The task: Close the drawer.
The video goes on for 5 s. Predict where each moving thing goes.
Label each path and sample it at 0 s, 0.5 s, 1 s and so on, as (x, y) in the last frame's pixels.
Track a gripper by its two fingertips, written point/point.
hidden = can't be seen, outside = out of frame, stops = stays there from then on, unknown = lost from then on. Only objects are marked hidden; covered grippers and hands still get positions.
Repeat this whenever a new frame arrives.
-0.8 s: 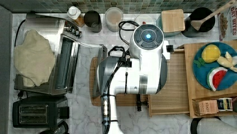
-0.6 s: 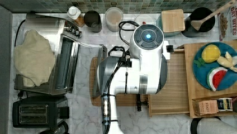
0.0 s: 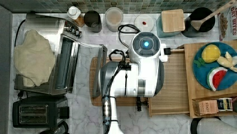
wooden drawer with black handle: (166, 82) (166, 82) (166, 82) (166, 82) (166, 82) (166, 82) (167, 82) (170, 82) (179, 82) (193, 81) (204, 80)
gripper: (140, 64)/(137, 62) (135, 78)/(132, 77) (118, 77)/(114, 77) (115, 75)/(112, 75) (121, 75)/(118, 75) (127, 79)/(124, 79) (135, 85)/(132, 84) (137, 82)/(134, 82) (144, 80)/(141, 81) (161, 79)/(158, 79) (173, 78)/(170, 79)

